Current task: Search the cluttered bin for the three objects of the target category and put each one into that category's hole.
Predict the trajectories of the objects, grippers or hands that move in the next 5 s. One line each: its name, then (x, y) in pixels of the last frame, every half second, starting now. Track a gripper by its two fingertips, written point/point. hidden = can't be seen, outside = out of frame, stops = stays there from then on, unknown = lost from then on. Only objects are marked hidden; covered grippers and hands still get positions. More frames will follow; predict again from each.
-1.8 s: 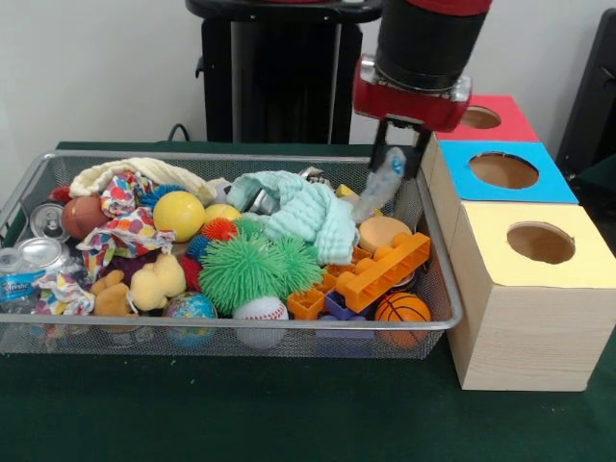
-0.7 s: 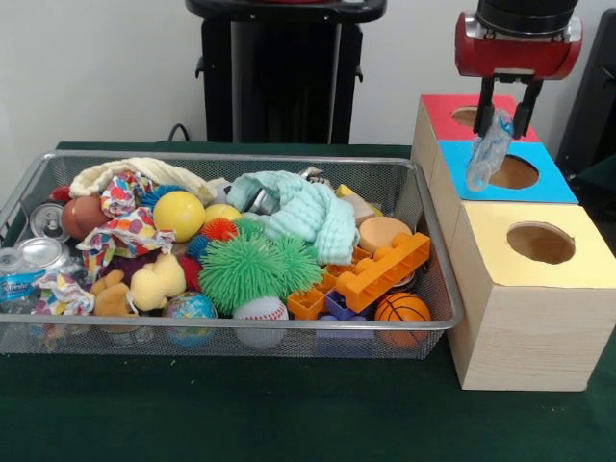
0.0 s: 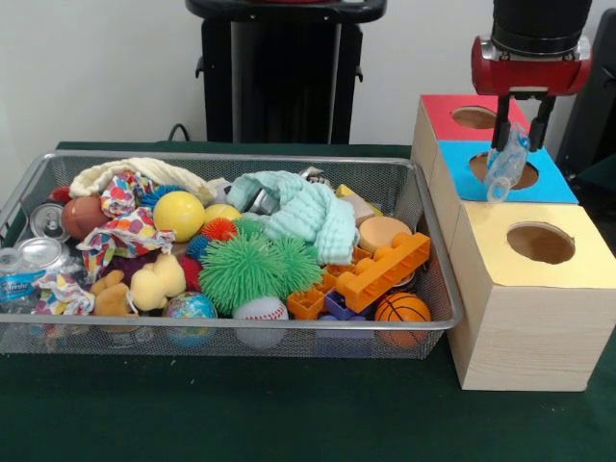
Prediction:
crushed clear plastic bottle: (507, 162) (524, 163) (527, 163) (529, 162) (528, 160) (522, 159) (511, 160) (505, 160) stops
gripper: (519, 148)/(502, 149) (535, 150)/(519, 150) (541, 152)/(524, 152) (542, 151)/(526, 151) (540, 149)/(524, 150) (532, 147)/(517, 147) (518, 156)/(484, 157) (509, 166)/(474, 166) (513, 155)/(478, 156) (519, 130)/(482, 131) (501, 123)/(501, 123)

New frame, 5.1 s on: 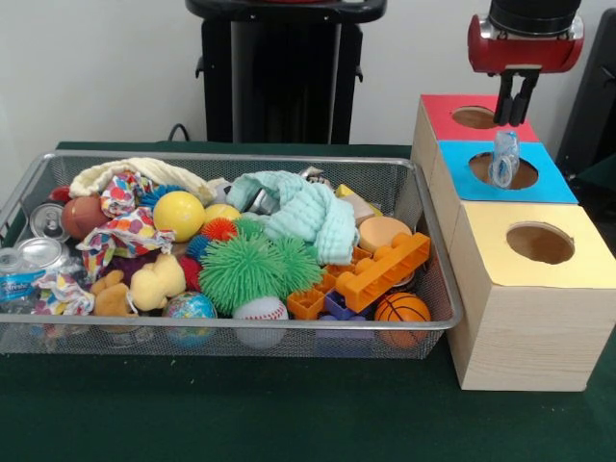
crushed clear plastic bottle: (504, 160) (504, 160) (504, 160) (505, 162) (507, 165) (505, 166) (498, 175) hidden hidden hidden hidden
gripper: (500, 123)/(500, 123) (496, 124)/(496, 124) (492, 126)/(492, 126) (486, 137)/(486, 137) (498, 140)/(498, 140) (523, 159)/(523, 159) (503, 198)/(503, 198) (473, 208)/(473, 208) (478, 188)/(478, 188) (490, 128)/(490, 128) (466, 124)/(466, 124)

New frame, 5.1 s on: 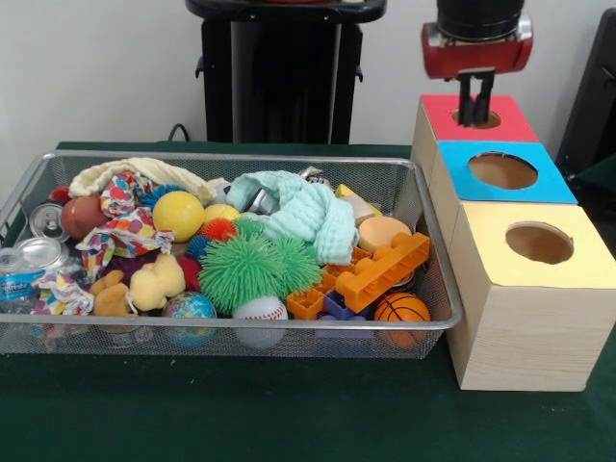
gripper: (449, 131)/(449, 131) (321, 179)/(321, 179) (200, 222)/(200, 222) (137, 245)/(137, 245) (70, 255)/(70, 255) (13, 254)/outside outside outside (3, 245)/outside (48, 243)/(16, 270) (81, 238)/(55, 266)

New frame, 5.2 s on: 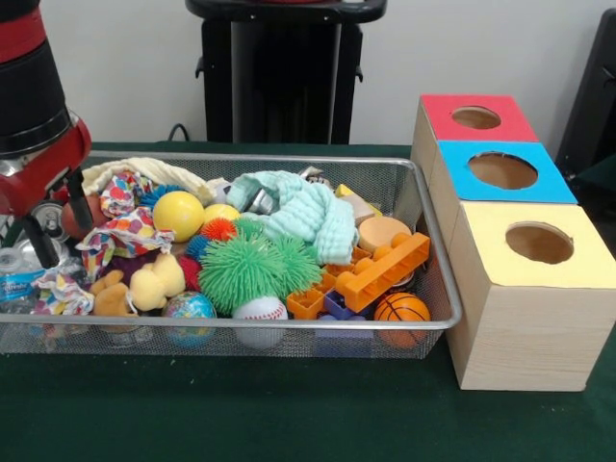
gripper: (82, 237)/(59, 265) (64, 237)/(44, 264) (57, 248)/(39, 276) (69, 259)/(53, 287) (63, 263)/(47, 291) (46, 268)/(30, 296) (17, 273)/outside (4, 277)/outside (11, 275)/outside (29, 263)/(12, 293) (33, 256)/(17, 286)

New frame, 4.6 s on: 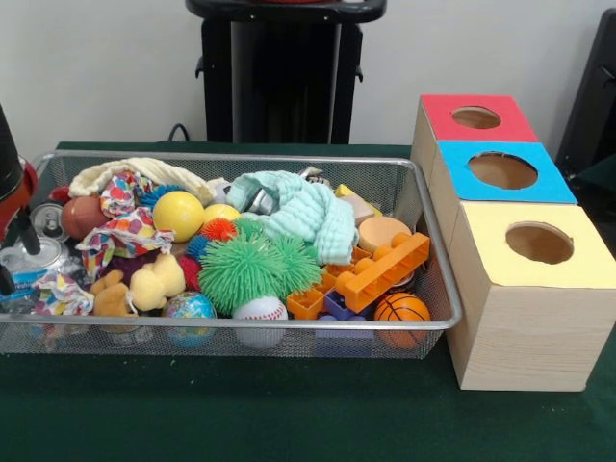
gripper: (32, 260)/(15, 290) (32, 256)/(16, 286) (27, 253)/(10, 283) (19, 250)/(2, 280) (14, 246)/outside (26, 245)/(10, 274) (24, 245)/(8, 274) (11, 248)/outside (16, 243)/(1, 270) (20, 246)/(5, 273) (26, 250)/(11, 276)

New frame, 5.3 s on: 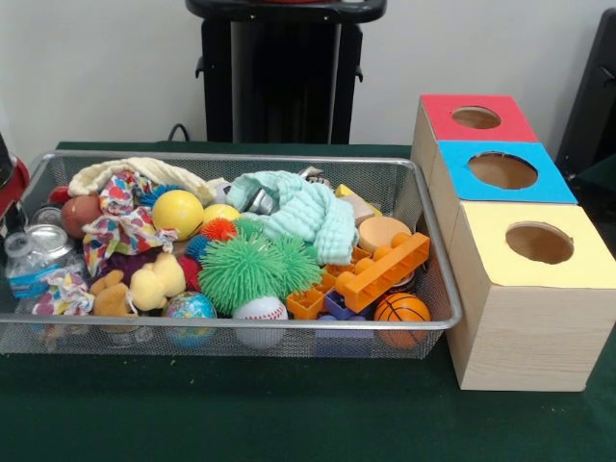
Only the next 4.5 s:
plastic bottle with blue label: (31, 273) (33, 279) (42, 274) (54, 265) (27, 285) (19, 291) stops
gripper: (23, 256)/(16, 268) (26, 262)/(26, 262) (38, 255)/(38, 255) (53, 245)/(53, 245) (98, 205)/(98, 205) (144, 178)/(144, 178) (162, 187)/(162, 187) (159, 202)/(159, 202) (106, 222)/(106, 222) (43, 220)/(20, 245)

